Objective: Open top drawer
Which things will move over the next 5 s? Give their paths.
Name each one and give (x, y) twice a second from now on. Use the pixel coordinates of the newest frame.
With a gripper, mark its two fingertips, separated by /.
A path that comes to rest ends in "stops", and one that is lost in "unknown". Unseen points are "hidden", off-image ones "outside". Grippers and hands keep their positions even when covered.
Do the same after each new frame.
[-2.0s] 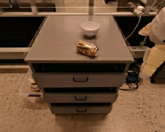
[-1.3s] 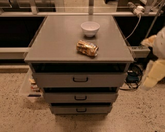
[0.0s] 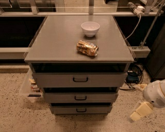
robot gripper with yellow fingers: (133, 86)/(130, 121) (127, 81)/(123, 111) (121, 77)/(117, 104) (115, 72)/(110, 98) (113, 70)/(107, 96) (113, 69)/(107, 94) (113, 68)/(106, 92) (114, 68)/(106, 91) (114, 68)/(106, 91) (114, 69)/(106, 92) (113, 70)/(106, 92)

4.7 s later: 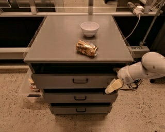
gray drawer with black handle: (80, 77) (80, 78) (80, 78) (80, 78) (80, 80) (80, 82) (80, 83) (80, 84) (80, 84) (80, 85) (80, 88)
robot gripper with yellow fingers: (113, 69)/(106, 92) (113, 70)/(106, 93) (112, 71)/(106, 93) (112, 72)/(107, 94) (112, 75)/(109, 99) (112, 78)/(110, 103) (112, 80)/(111, 106) (111, 81)/(111, 108) (111, 82)/(111, 108) (111, 85)/(113, 115) (110, 89)/(114, 118)

